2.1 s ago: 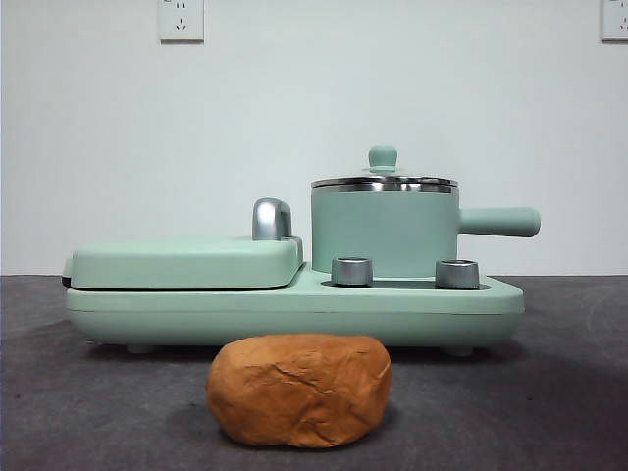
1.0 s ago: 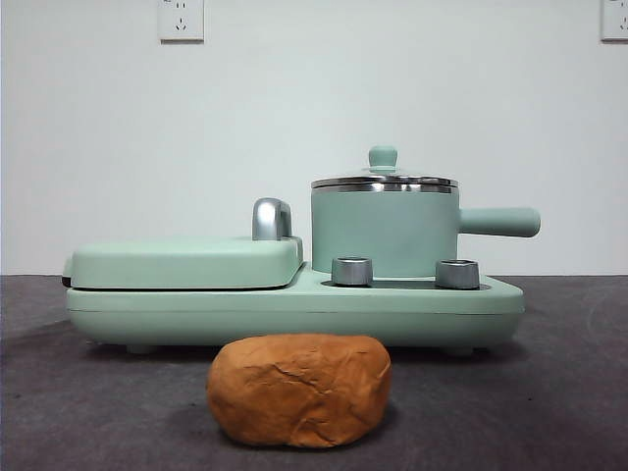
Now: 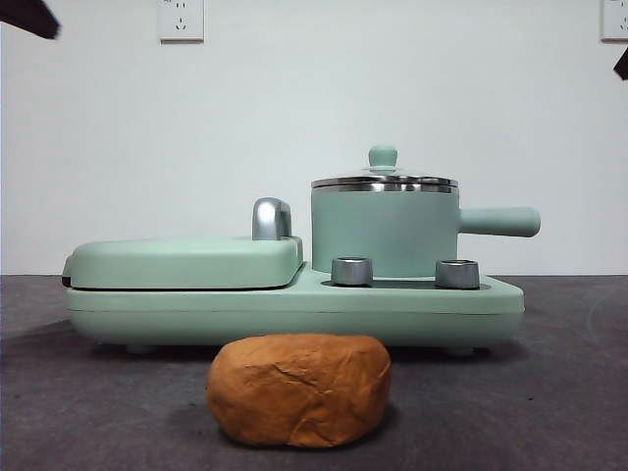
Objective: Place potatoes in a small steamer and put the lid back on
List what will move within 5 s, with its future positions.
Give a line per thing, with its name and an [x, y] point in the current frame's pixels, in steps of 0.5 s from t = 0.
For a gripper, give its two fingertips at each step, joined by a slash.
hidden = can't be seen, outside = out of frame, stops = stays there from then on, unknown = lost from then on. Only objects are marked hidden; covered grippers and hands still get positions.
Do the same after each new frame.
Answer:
left gripper: [53, 36]/[58, 29] [114, 43]/[131, 34] [155, 36]/[183, 24] [252, 75]/[283, 62] [331, 97]/[362, 83] [374, 118]/[406, 106] [373, 147]/[405, 138] [366, 154]/[398, 145] [366, 161]/[396, 152] [372, 161]/[396, 154] [374, 161]/[396, 154]
right gripper: [617, 73]/[626, 79] [594, 81]/[622, 82] [591, 79]/[625, 80] [582, 66]/[620, 72] stops

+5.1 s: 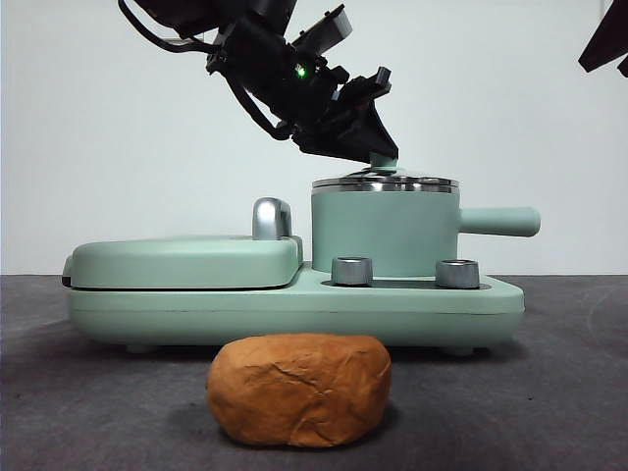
glass lid with green knob: [386, 172] [363, 120] [317, 93] [272, 91] [214, 96] [164, 83] [143, 69] stops
brown potato: [298, 391] [298, 391] [298, 391] [298, 391] [298, 391] [298, 391] [305, 372] [350, 253] [410, 100] [404, 131] [390, 168]
left gripper: [374, 161]/[396, 154] [352, 102]/[376, 95] [308, 69]/[330, 65] [266, 65]/[288, 61] [210, 69]/[233, 65] [161, 54]/[186, 51] [140, 39]/[166, 35] stops
right gripper: [583, 67]/[622, 73] [583, 67]/[622, 73] [559, 75]/[590, 83] [471, 146]/[494, 152] [381, 231]/[411, 226] [317, 323]/[360, 308] [308, 356]/[357, 336] [349, 237]/[399, 223] [398, 81]/[449, 75] [393, 117]/[437, 109] [380, 158]/[418, 151]

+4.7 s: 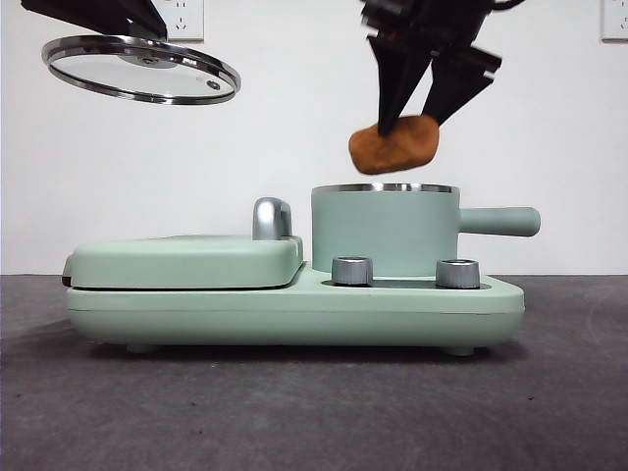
glass lid with green knob: [141, 68] [141, 68] [141, 68] [142, 67] [168, 55] [231, 59] [298, 92] [351, 124] [376, 150] [385, 158] [384, 168]
brown potato: [394, 144] [387, 188] hidden hidden hidden hidden hidden hidden hidden hidden hidden
left gripper: [138, 38]/[165, 35] [138, 38]/[165, 35] [138, 38]/[165, 35] [139, 37]/[166, 34] [164, 25]/[190, 21] [223, 31]/[248, 25] [288, 69]/[312, 61] [340, 103]/[364, 96] [365, 131]/[389, 125] [374, 141]/[397, 135] [374, 153]/[397, 147]
right gripper: [384, 132]/[424, 125] [378, 180]/[412, 174] [378, 192]/[412, 188] [394, 43]/[444, 55] outside [562, 7]/[624, 21] [549, 21]/[614, 39] [543, 29]/[609, 49] stops

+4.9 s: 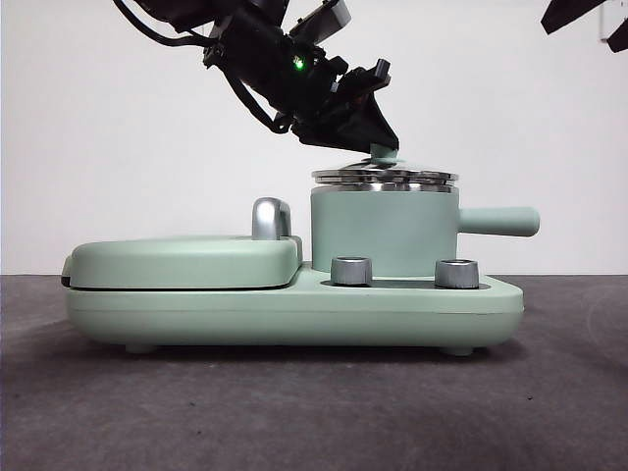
left gripper: [374, 152]/[397, 146] [373, 155]/[396, 149] [375, 160]/[397, 154] [359, 140]/[395, 129] [278, 97]/[313, 71] [182, 90]/[219, 58] [93, 86]/[135, 48] [37, 68]/[72, 57] [0, 56]/[29, 64] outside outside
right gripper: [545, 30]/[610, 48] [545, 30]/[610, 48] [546, 33]/[612, 52] [547, 33]/[612, 52] [542, 31]/[606, 52] [538, 29]/[602, 51] [536, 30]/[599, 56] [496, 68]/[557, 93] [476, 95]/[519, 113] [492, 94]/[500, 99] [490, 90]/[498, 95]

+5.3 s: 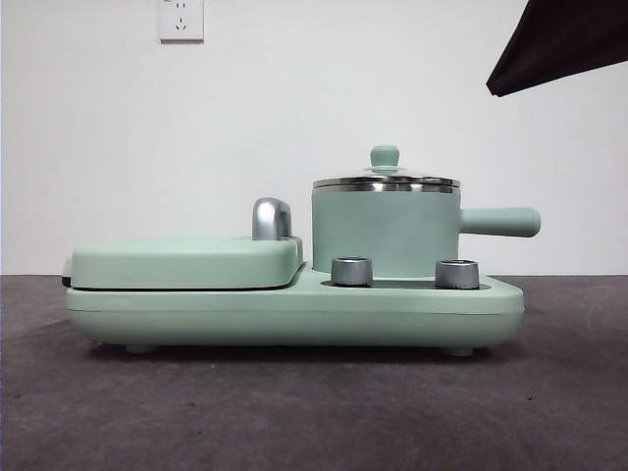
right gripper: [490, 88]/[498, 94] [492, 87]/[500, 92] [591, 67]/[599, 74] outside outside outside outside outside outside outside outside

